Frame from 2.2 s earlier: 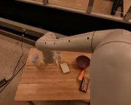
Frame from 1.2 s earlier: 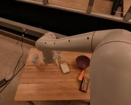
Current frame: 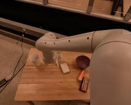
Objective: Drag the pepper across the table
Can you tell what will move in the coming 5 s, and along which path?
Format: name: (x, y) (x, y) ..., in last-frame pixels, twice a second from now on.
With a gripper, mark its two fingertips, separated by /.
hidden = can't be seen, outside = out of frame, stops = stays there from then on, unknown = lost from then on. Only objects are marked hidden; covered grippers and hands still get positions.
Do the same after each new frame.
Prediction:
robot's right gripper: (46, 69)/(59, 68) (46, 69)/(59, 68) (46, 70)/(58, 68) (48, 71)/(61, 70) (55, 74)/(68, 74) (61, 77)/(73, 78) (65, 78)/(77, 80) (67, 79)/(79, 81) (69, 80)/(80, 82) (70, 80)/(82, 83) (71, 81)/(82, 83)

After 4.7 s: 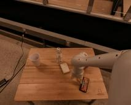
orange pepper: (81, 75) hidden hidden (81, 75) (81, 75) hidden hidden (79, 76) (75, 78) (71, 80) (66, 82)
robot's right gripper: (70, 81)/(82, 83) (71, 81)/(83, 84) (71, 81)/(82, 83) (70, 80)/(81, 82) (70, 81)/(81, 83) (74, 82)/(78, 83) (76, 82)/(76, 82) (72, 84)/(73, 84) (68, 87)/(68, 87) (63, 88)/(64, 88) (58, 91)/(59, 91)

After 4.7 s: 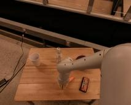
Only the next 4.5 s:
orange pepper: (70, 81) (63, 83) (57, 87) (51, 93) (45, 100) hidden hidden hidden hidden hidden
robot's right gripper: (61, 89)/(62, 89) (56, 92)/(57, 92) (50, 98)/(51, 98) outside outside outside outside outside outside outside

